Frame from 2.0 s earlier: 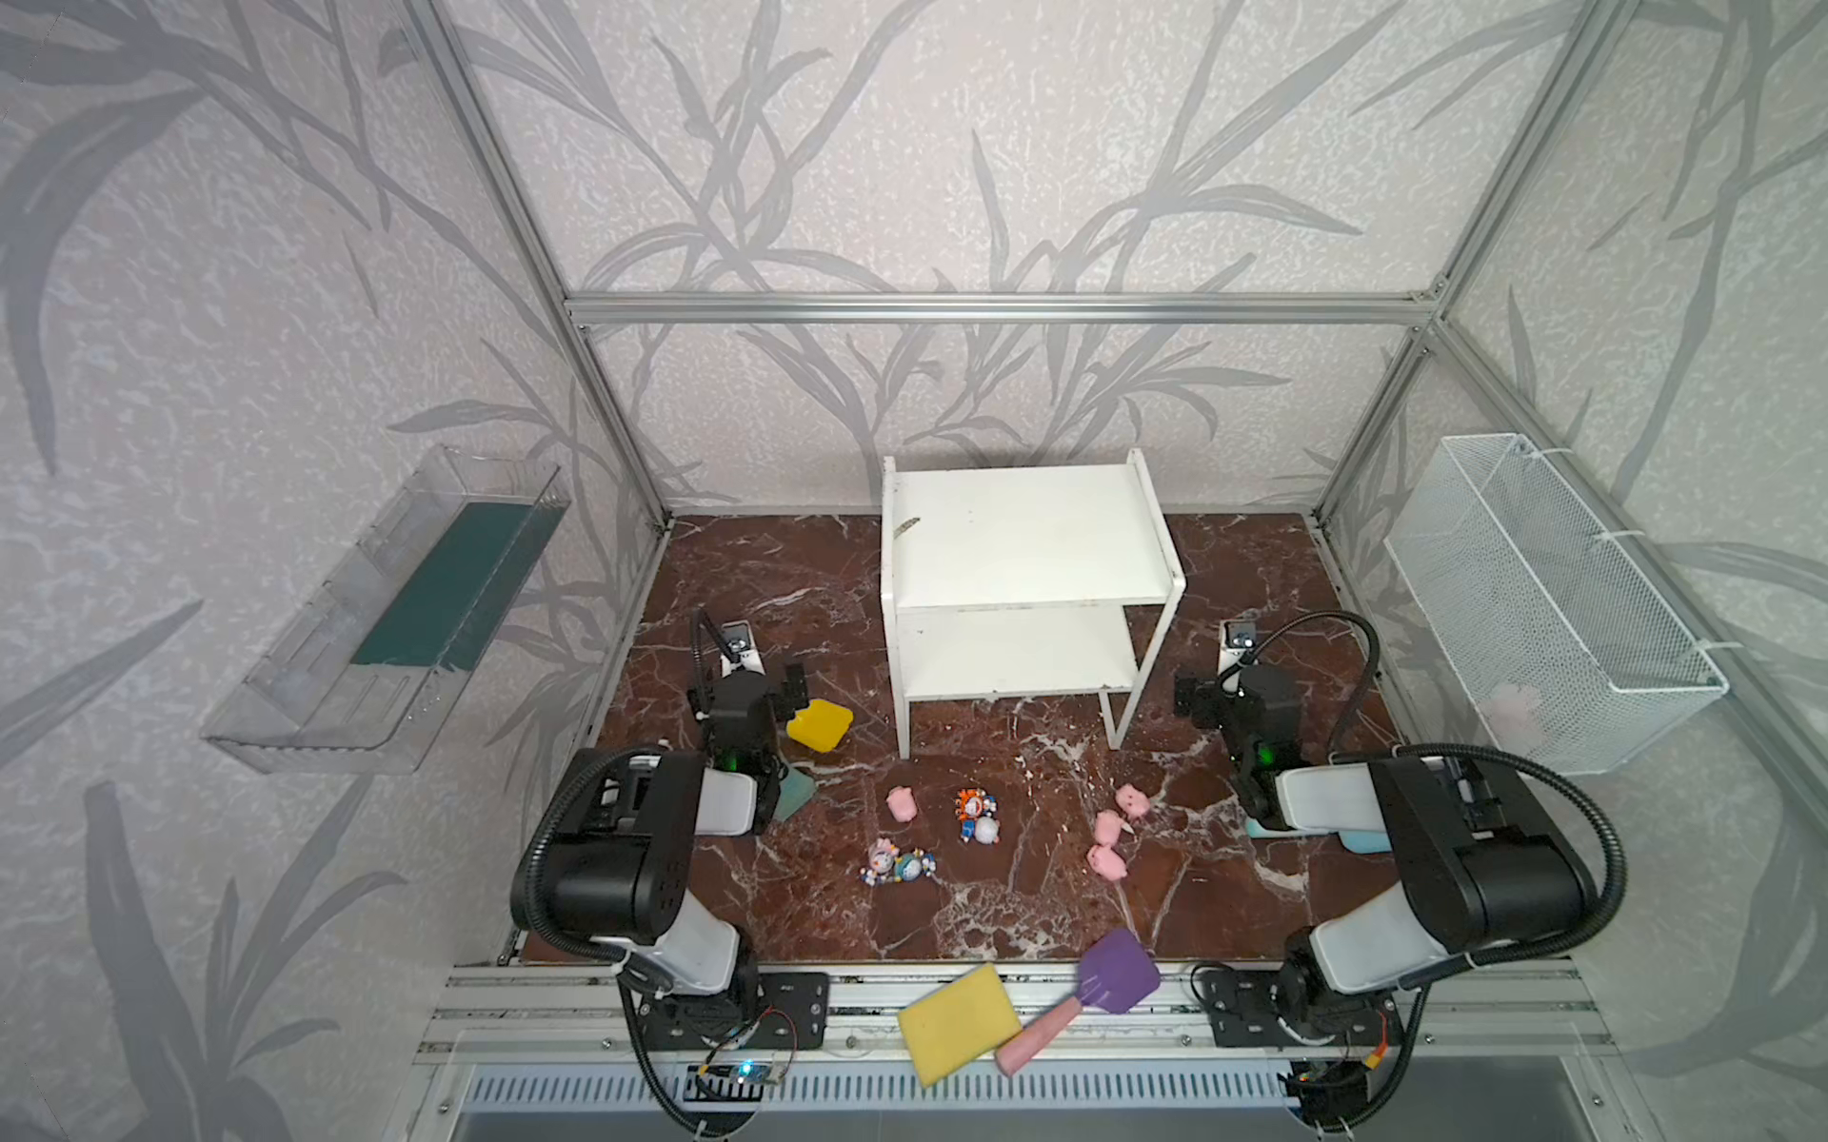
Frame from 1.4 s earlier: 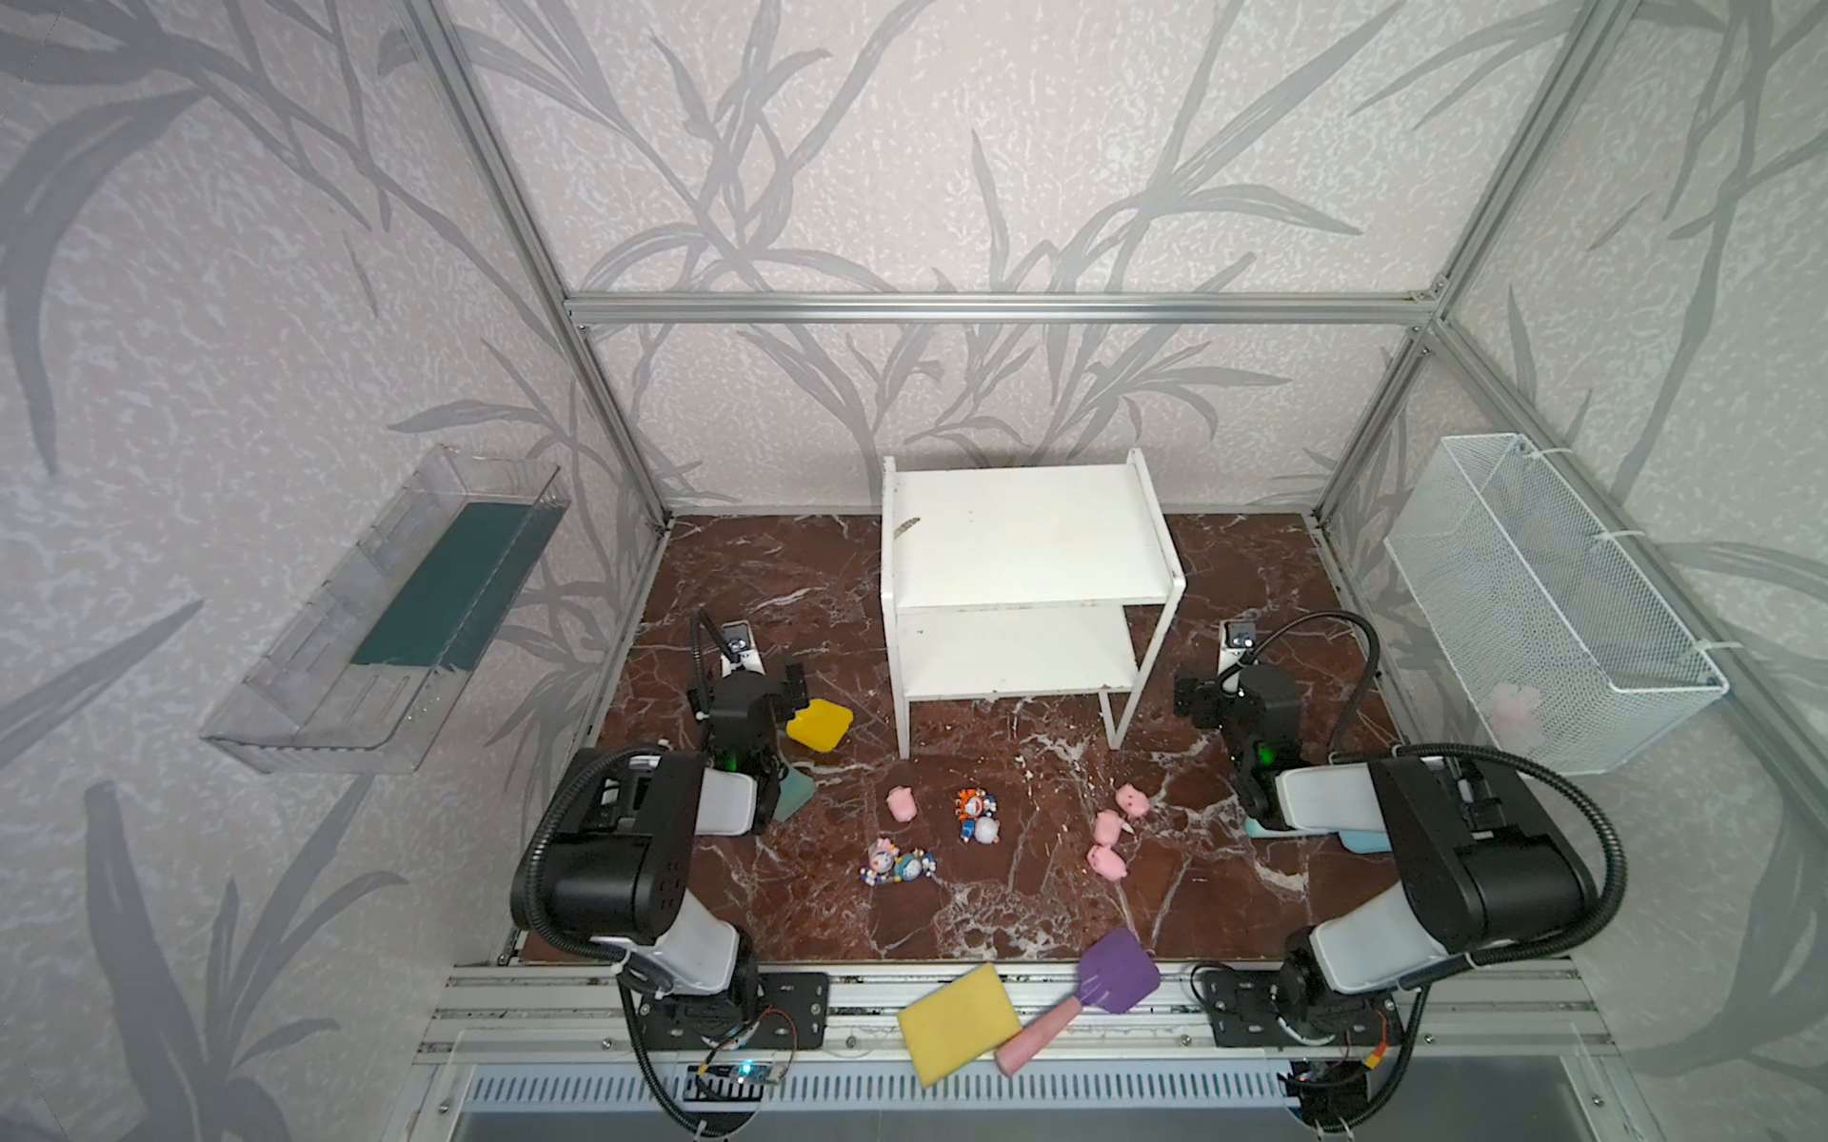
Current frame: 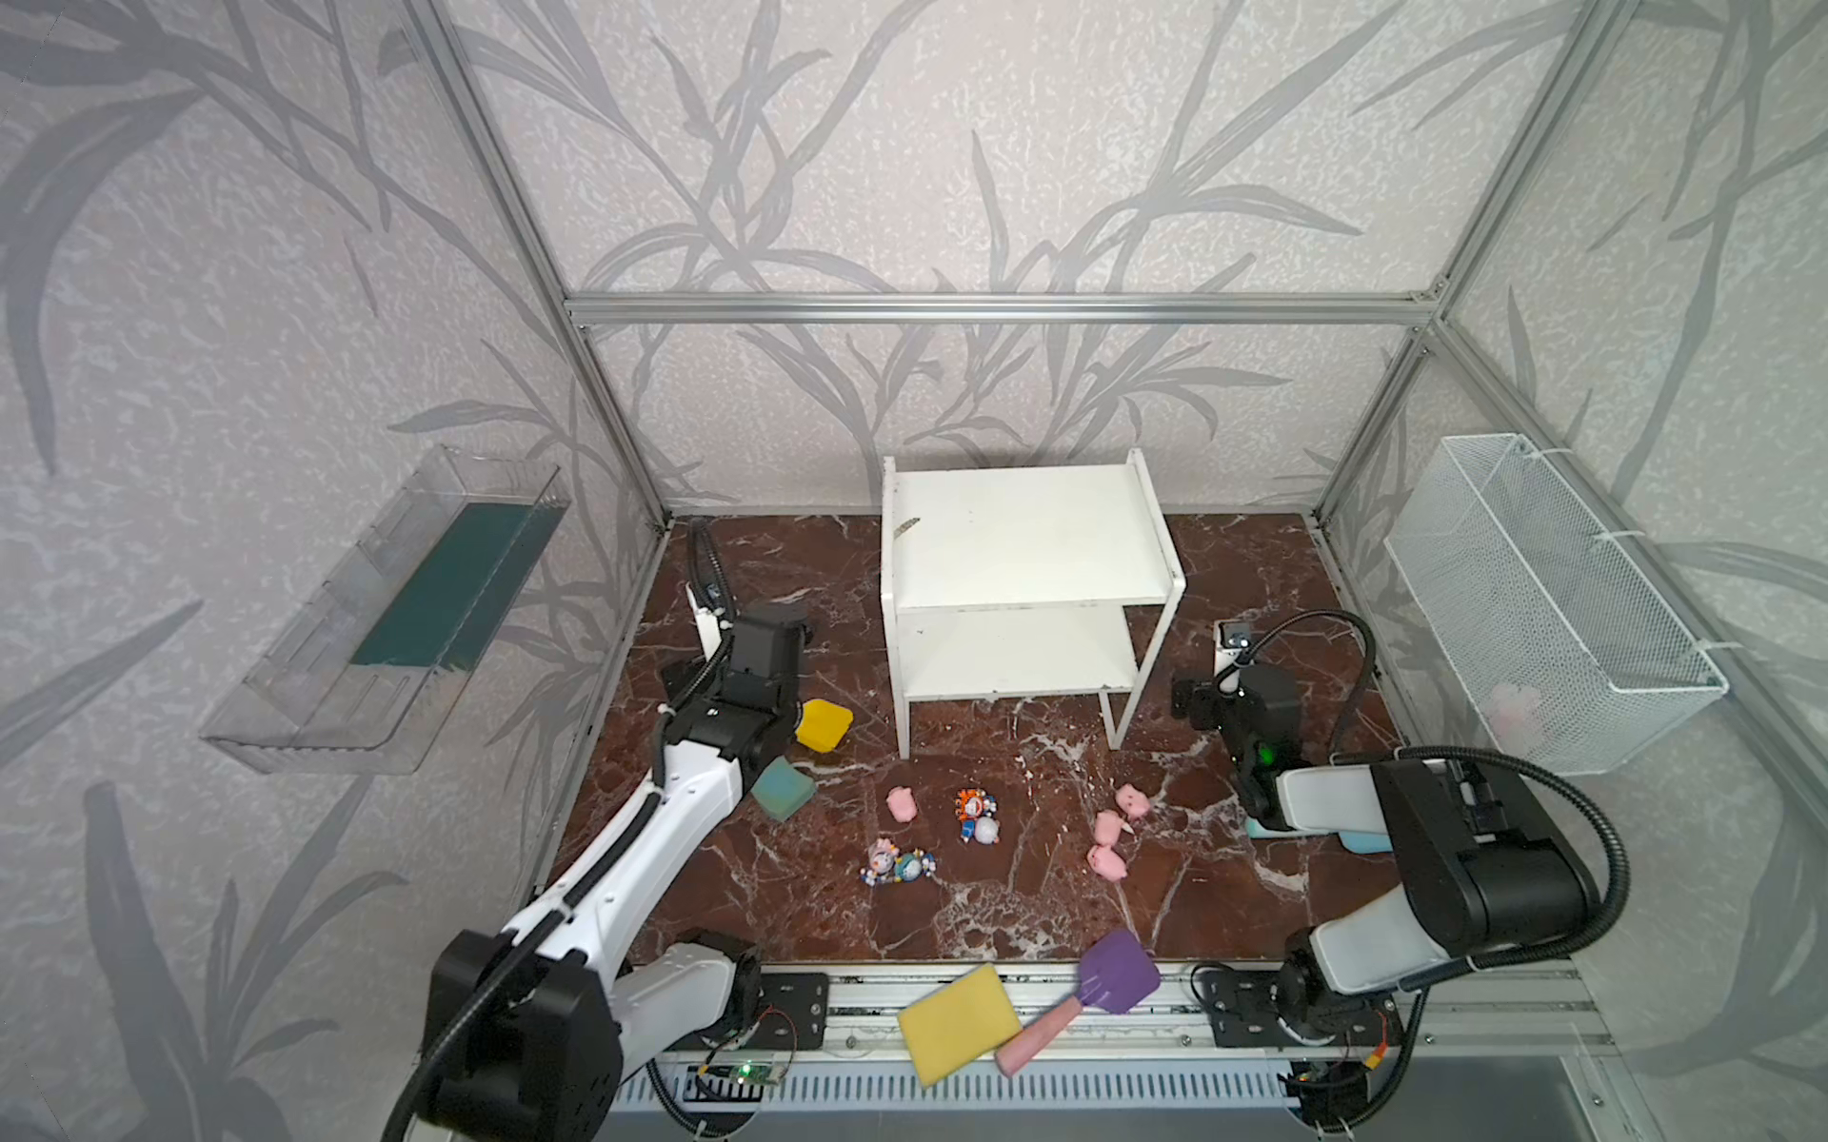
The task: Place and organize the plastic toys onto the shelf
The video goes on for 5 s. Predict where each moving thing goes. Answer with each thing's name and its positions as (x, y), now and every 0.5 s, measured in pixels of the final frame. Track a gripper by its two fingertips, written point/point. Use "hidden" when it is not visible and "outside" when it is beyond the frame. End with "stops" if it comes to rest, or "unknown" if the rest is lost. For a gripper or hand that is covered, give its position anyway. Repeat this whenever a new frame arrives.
pink toy pig: (1131, 802) (1131, 802) (1131, 802) (1131, 802) hidden hidden hidden (1045, 834) (1038, 851) hidden hidden
robot's left gripper: (675, 659)/(751, 628) (704, 729)/(783, 701) (769, 752)/(841, 737) (811, 780)/(880, 771) (818, 769)/(887, 763) (825, 770)/(893, 767) (859, 781)/(926, 793) (949, 806)/(1007, 853) (1011, 847)/(1040, 899) (1009, 846)/(1032, 930) (1039, 869)/(1046, 916)
robot's right gripper: (1179, 663)/(1247, 658) (1219, 640)/(1295, 651) (1162, 783)/(1239, 783) (1147, 821)/(1197, 819) (1125, 808)/(1172, 804) (1125, 803)/(1136, 801) (1103, 810)/(1107, 809) (1057, 839)/(1058, 837) (1044, 857)/(1046, 856) (1055, 879)/(1057, 879) (1063, 891)/(1064, 891)

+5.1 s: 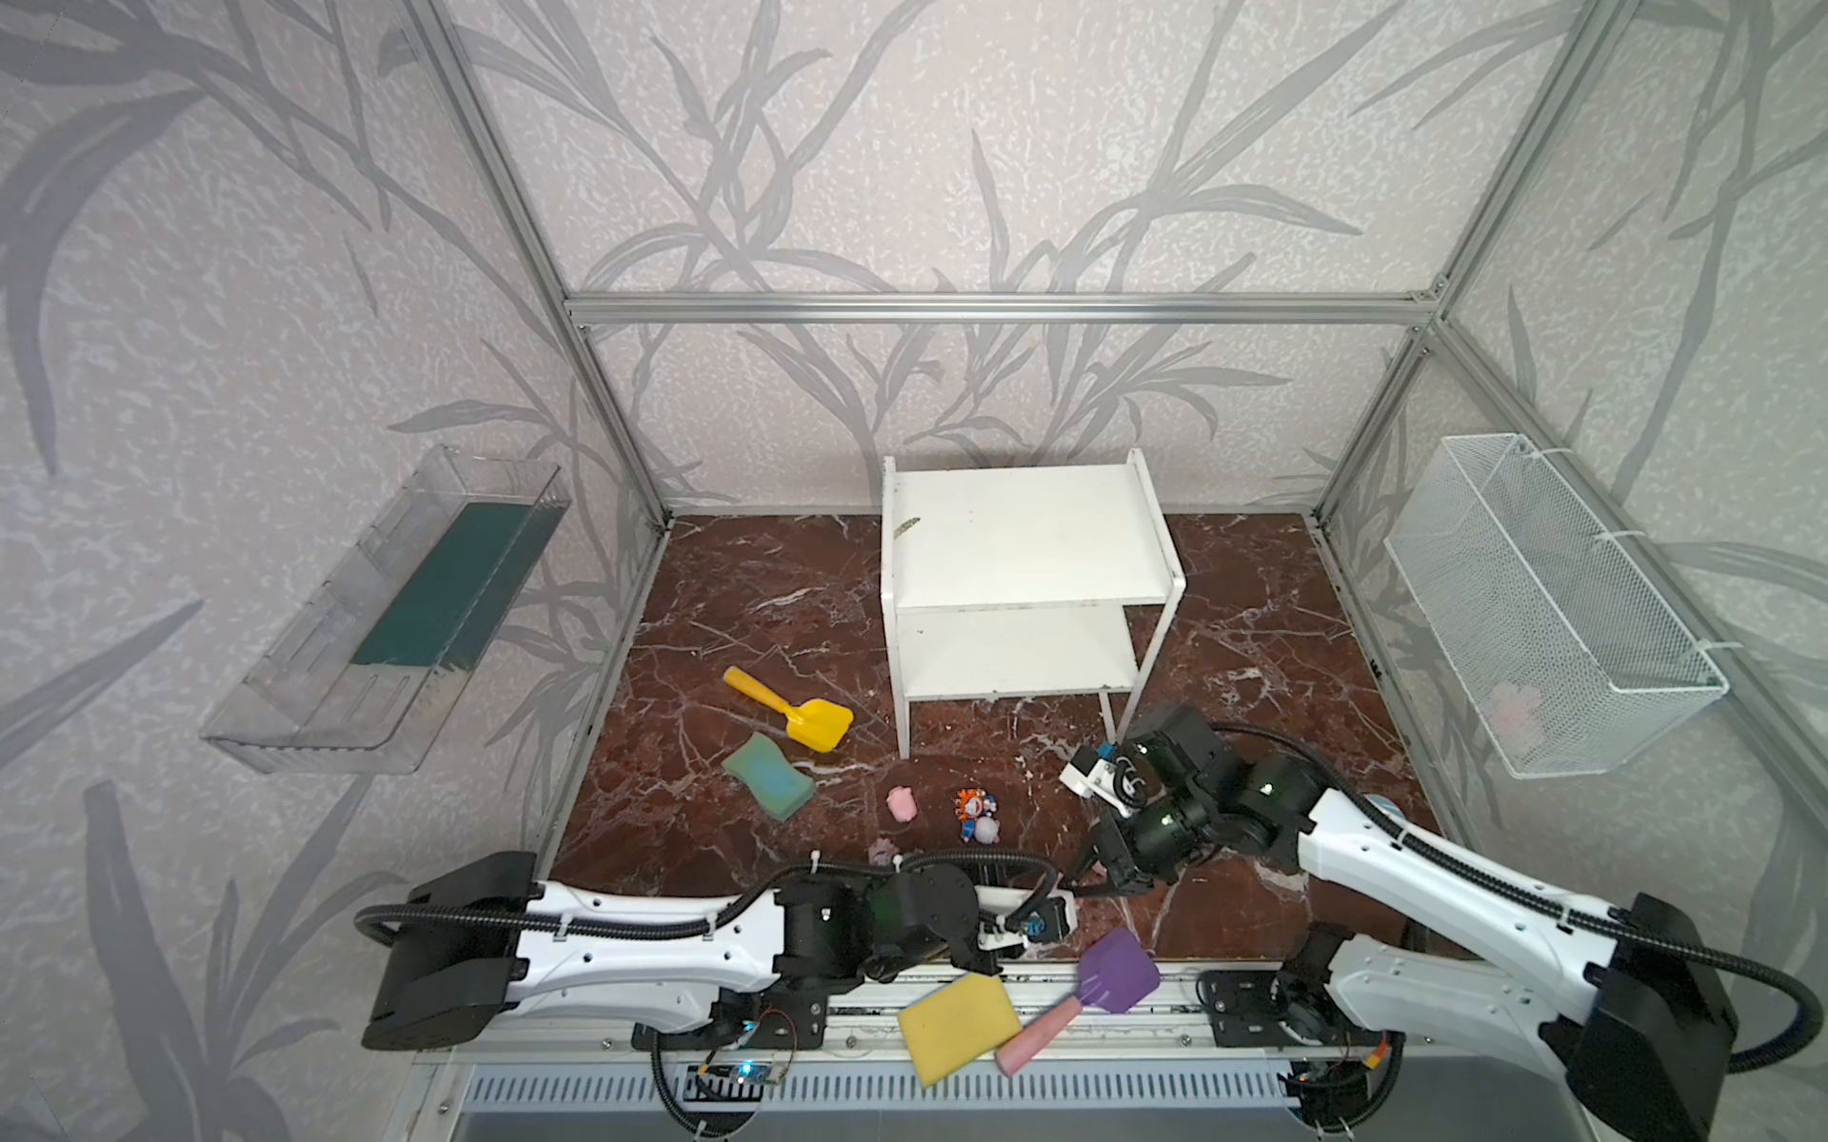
pink toy pig: hidden hidden hidden (1014, 925) (1023, 925) (1023, 922) (1023, 909) (1023, 891) (1032, 749) (980, 640) (941, 583)
robot's left gripper: (1041, 872)/(1047, 915) (1049, 895)/(1049, 897) (1035, 893)/(1036, 894) (991, 932)/(991, 933) (1008, 927)/(1009, 927) (1008, 929)/(1008, 929) (1005, 912)/(1010, 934) (976, 817)/(994, 895) (881, 730)/(933, 808) (827, 704)/(896, 766) (821, 706)/(891, 768)
robot's right gripper: (1063, 891)/(1064, 891) (1059, 889)/(1064, 891) (1074, 868)/(1094, 854) (1069, 951)/(1075, 856) (1024, 961)/(1028, 875) (1018, 947)/(1019, 892) (1017, 934)/(1018, 900) (1022, 913)/(1025, 881) (1026, 768)/(1041, 744) (936, 619)/(957, 604) (927, 569)/(956, 560)

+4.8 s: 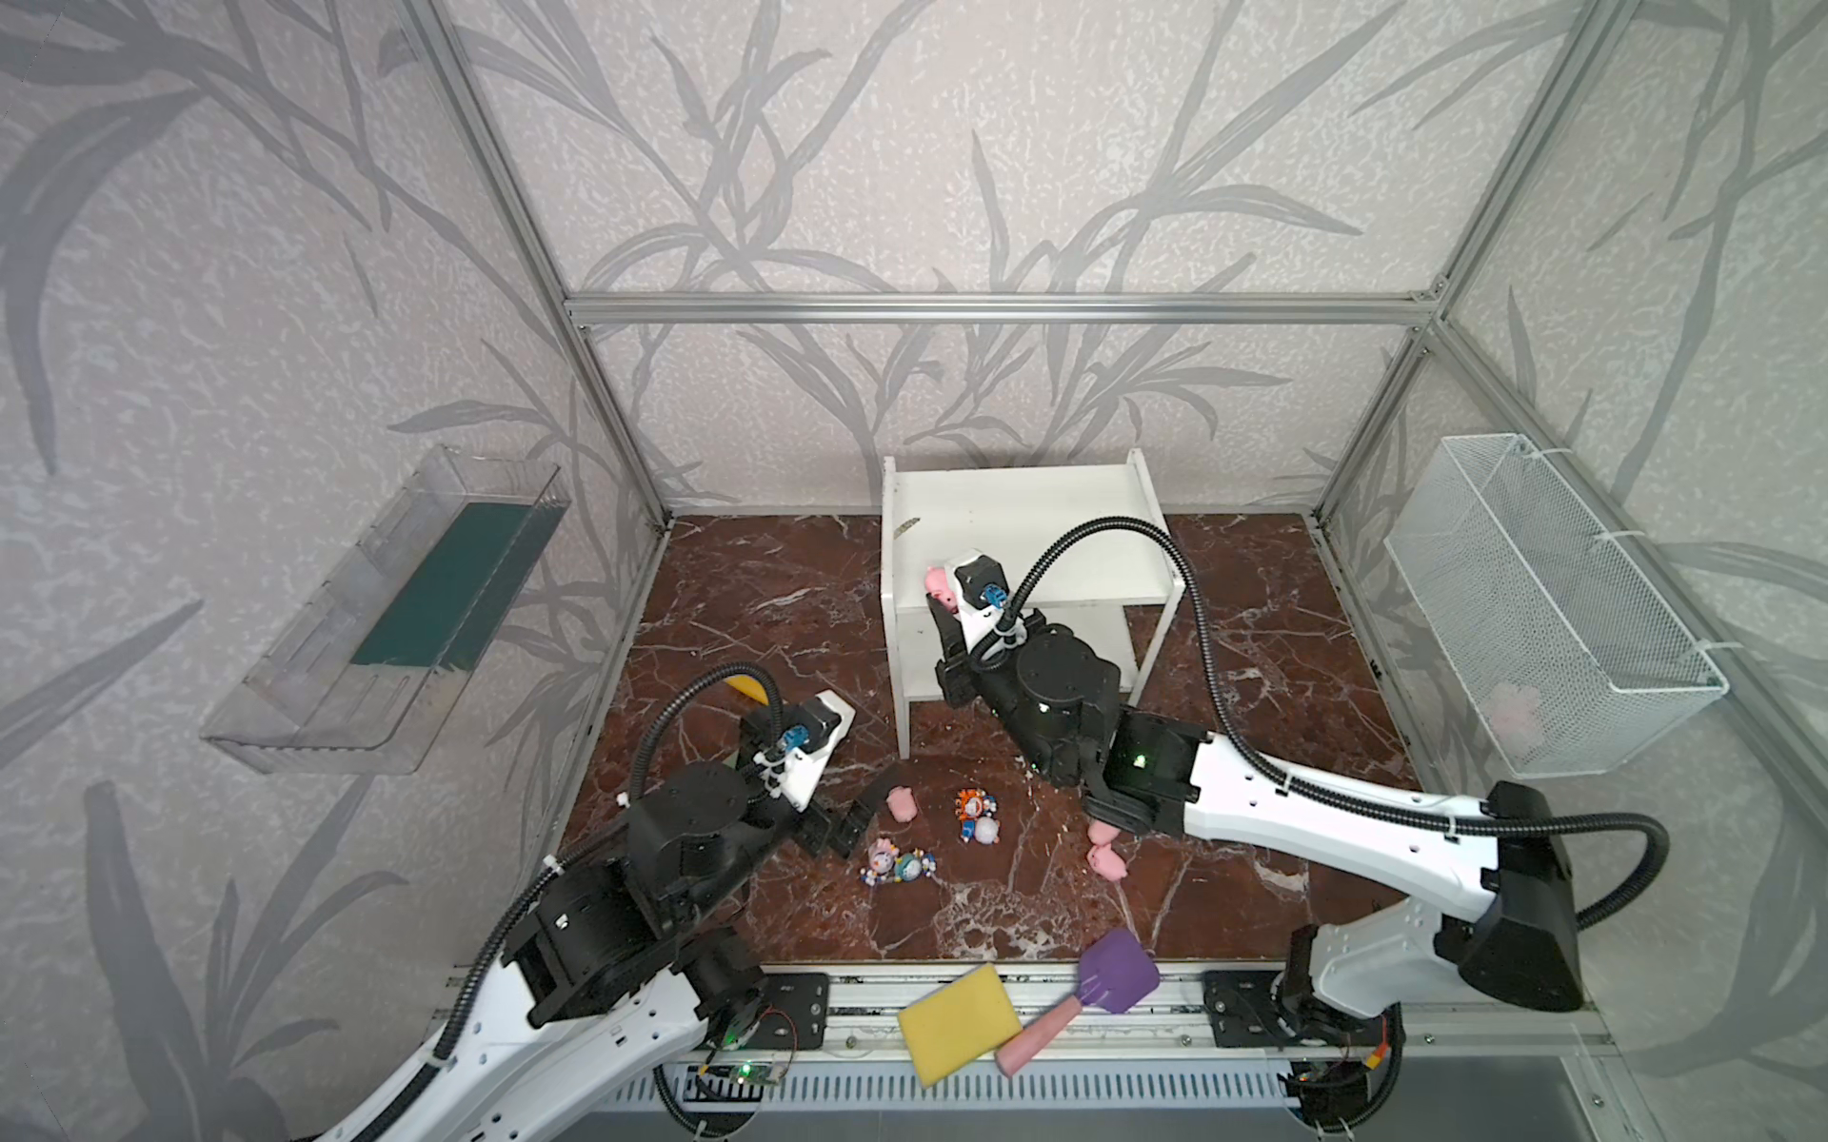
pink toy pig: (1105, 862) (1105, 862) (1105, 862) (1105, 862) (1105, 862) (1105, 862) (1103, 862) (1096, 862) (1077, 863) (1052, 865) (1017, 886)
robot's left gripper: (826, 705)/(895, 766) (822, 707)/(892, 769) (824, 706)/(893, 769) (832, 708)/(899, 772) (873, 728)/(927, 804) (901, 750)/(945, 832) (902, 750)/(946, 832) (902, 750)/(946, 832) (903, 750)/(946, 832) (918, 764)/(954, 851) (970, 829)/(985, 932)
robot's right gripper: (930, 593)/(952, 582) (934, 570)/(969, 559) (928, 586)/(998, 561) (1043, 561)/(1127, 530) (1093, 741)/(1155, 697) (1116, 840)/(1151, 831) (1109, 862)/(1122, 858) (1095, 869)/(1108, 865) (1094, 870)/(1102, 868) (1074, 871)/(1078, 868) (1019, 888)/(1021, 883)

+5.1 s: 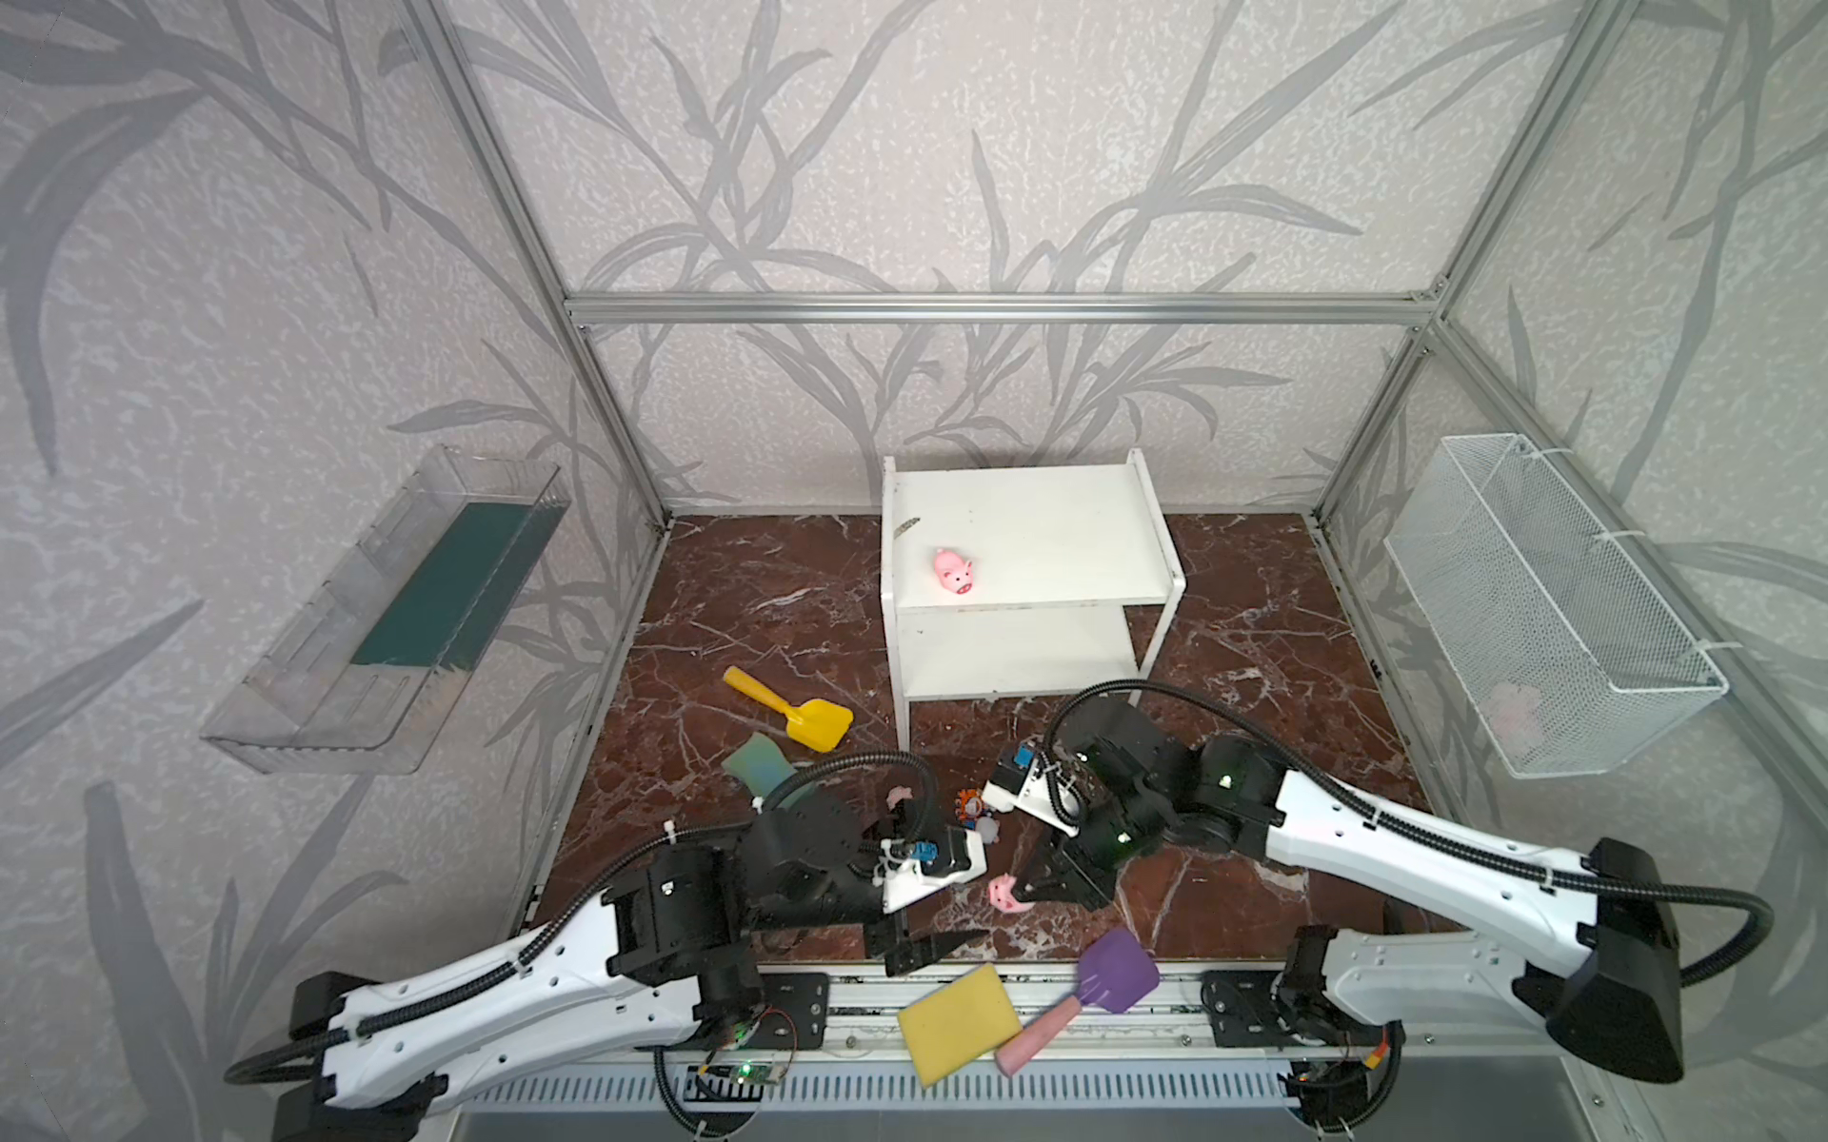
pink toy pig: (1008, 894) (1001, 910) (998, 901) (997, 885) (1077, 714) hidden hidden hidden hidden hidden hidden
robot's left gripper: (972, 839)/(985, 932) (988, 874)/(993, 940) (994, 899)/(995, 928) (984, 887)/(985, 893) (1063, 724)/(1064, 725) (1074, 590)/(1075, 591) (1023, 567)/(1024, 567) (1023, 577)/(1024, 577) (1014, 583)/(1040, 583) (1007, 577)/(1056, 579) (972, 540)/(1039, 544)
robot's right gripper: (1016, 899)/(1018, 894) (1010, 913)/(1011, 909) (1006, 909)/(1007, 905) (1025, 888)/(1036, 852) (1135, 842)/(1165, 775) (1147, 834)/(1182, 768) (1141, 814)/(1182, 754) (1139, 811)/(1181, 752) (1139, 811)/(1181, 753) (1133, 808)/(1176, 751) (1100, 762)/(1146, 712)

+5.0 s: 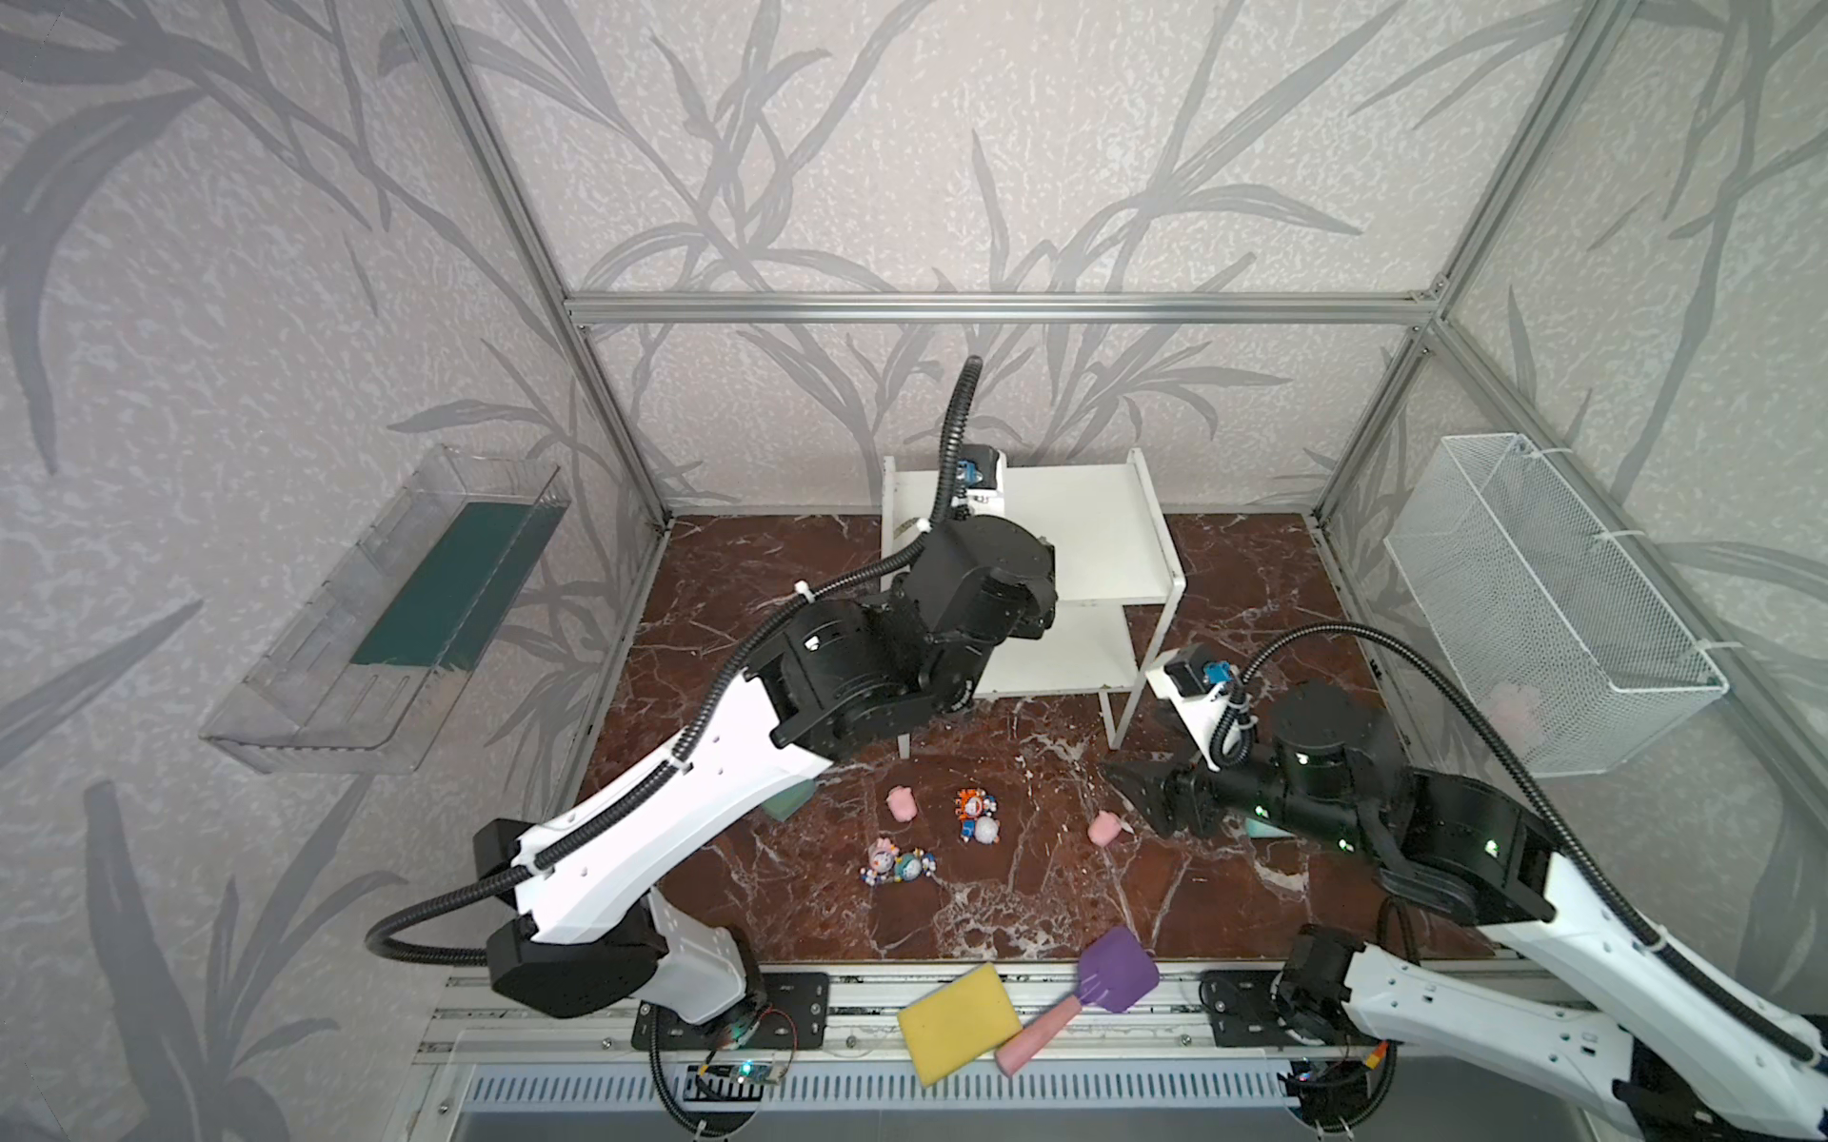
robot's left gripper: (972, 540)/(1039, 544) (929, 542)/(991, 545) (941, 551)/(1000, 551) (940, 557)/(999, 557) (955, 559)/(1013, 559) (931, 544)/(1003, 546) (844, 549)/(932, 566) (811, 588)/(898, 613) (807, 602)/(892, 627) (804, 607)/(889, 632) (807, 618)/(891, 644)
robot's right gripper: (1100, 762)/(1146, 712) (1080, 707)/(1122, 666) (1094, 718)/(1140, 671) (1092, 723)/(1139, 675) (1090, 732)/(1138, 685) (1091, 709)/(1123, 679) (1064, 613)/(1081, 601) (1045, 593)/(1059, 586) (1027, 581)/(1040, 574) (1039, 564)/(1053, 558) (1017, 560)/(1030, 554)

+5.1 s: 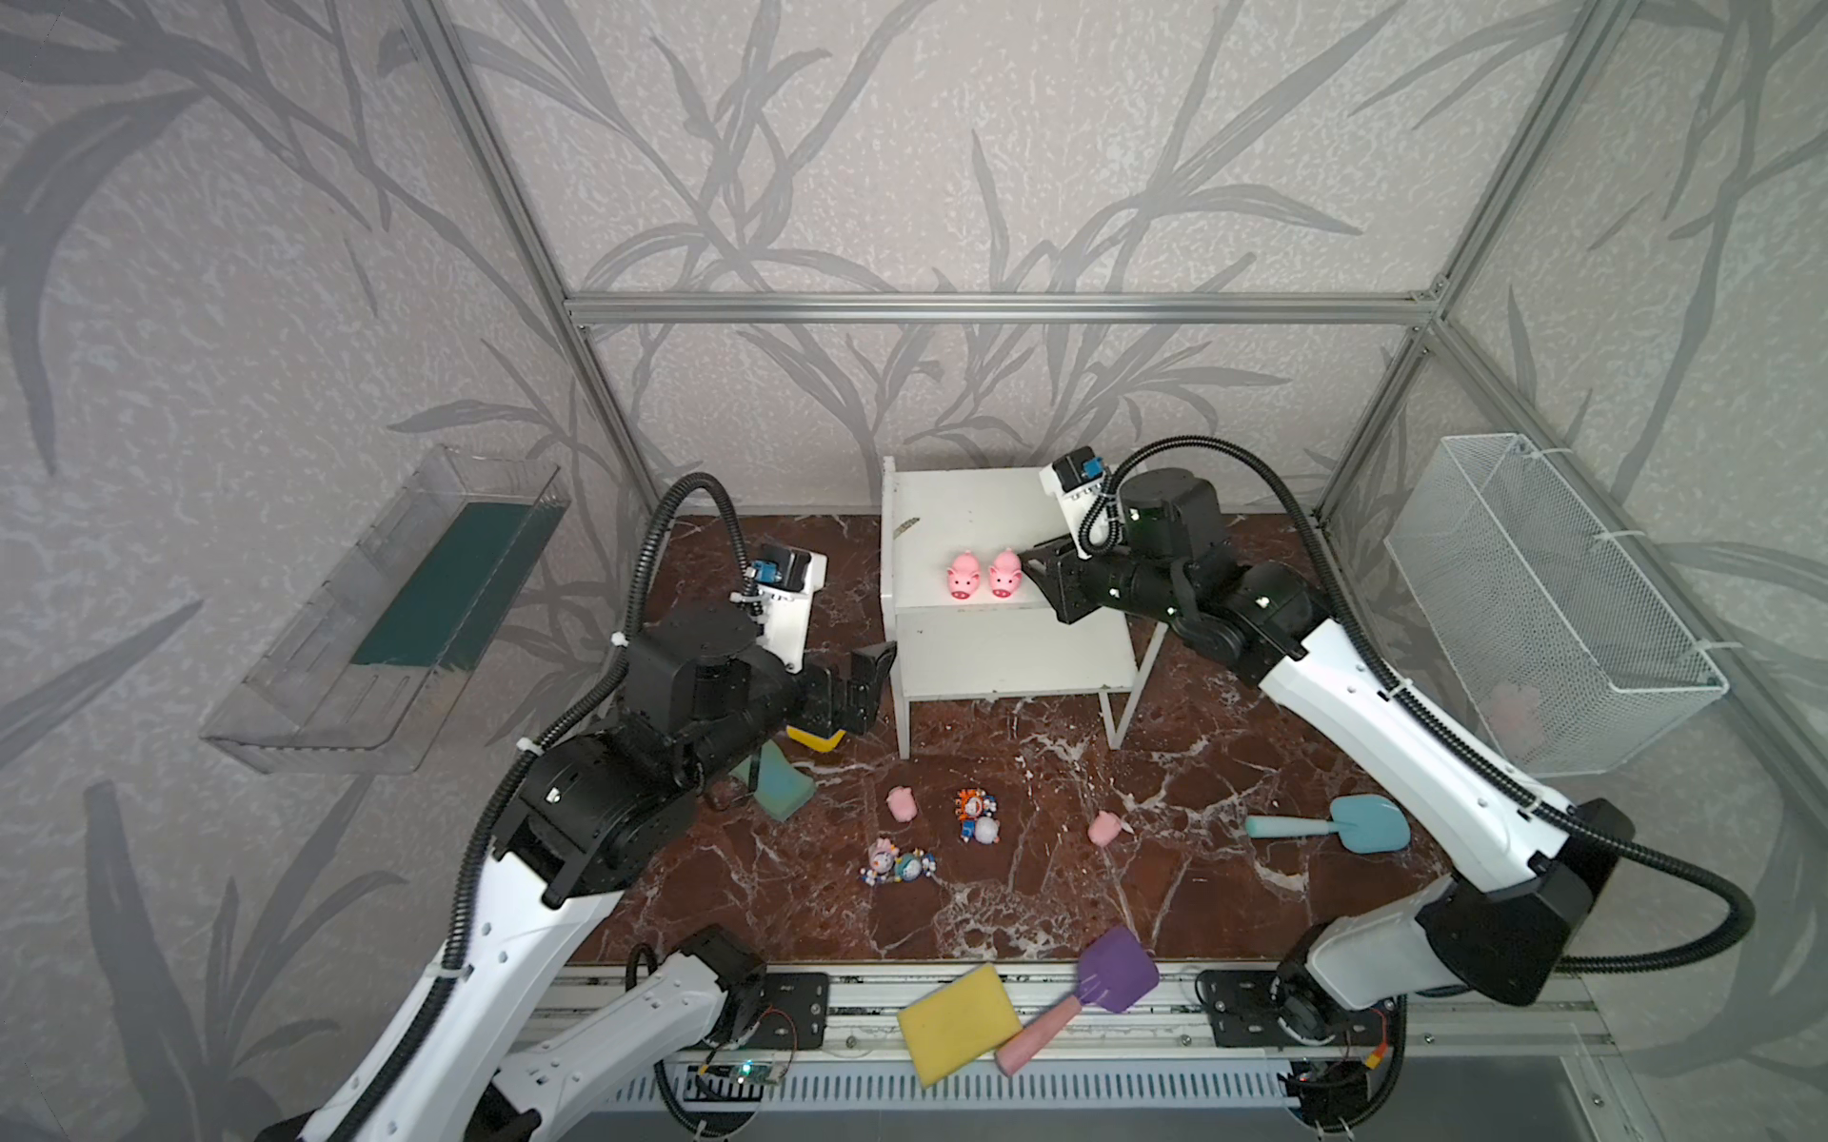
pink toy pig: (1105, 828) (1105, 828) (1105, 828) (1105, 828) (1104, 828) (1093, 834) (1068, 856) (1068, 856) hidden hidden (1048, 791)
robot's left gripper: (809, 620)/(892, 647) (819, 646)/(896, 681) (850, 721)/(913, 768) (864, 750)/(920, 797) (863, 750)/(920, 795) (863, 747)/(920, 792) (863, 747)/(920, 792) (874, 752)/(929, 796) (876, 753)/(930, 798) (877, 754)/(931, 799) (886, 731)/(940, 780)
robot's right gripper: (1016, 560)/(1030, 553) (1047, 563)/(1074, 549) (1180, 703)/(1226, 672) (1142, 835)/(1165, 831) (1117, 805)/(1135, 806) (1106, 814)/(1121, 813) (1087, 870)/(1101, 865) (1070, 891)/(1106, 873) (1051, 865)/(1076, 855) (1044, 856)/(1061, 844) (1044, 782)/(1060, 765)

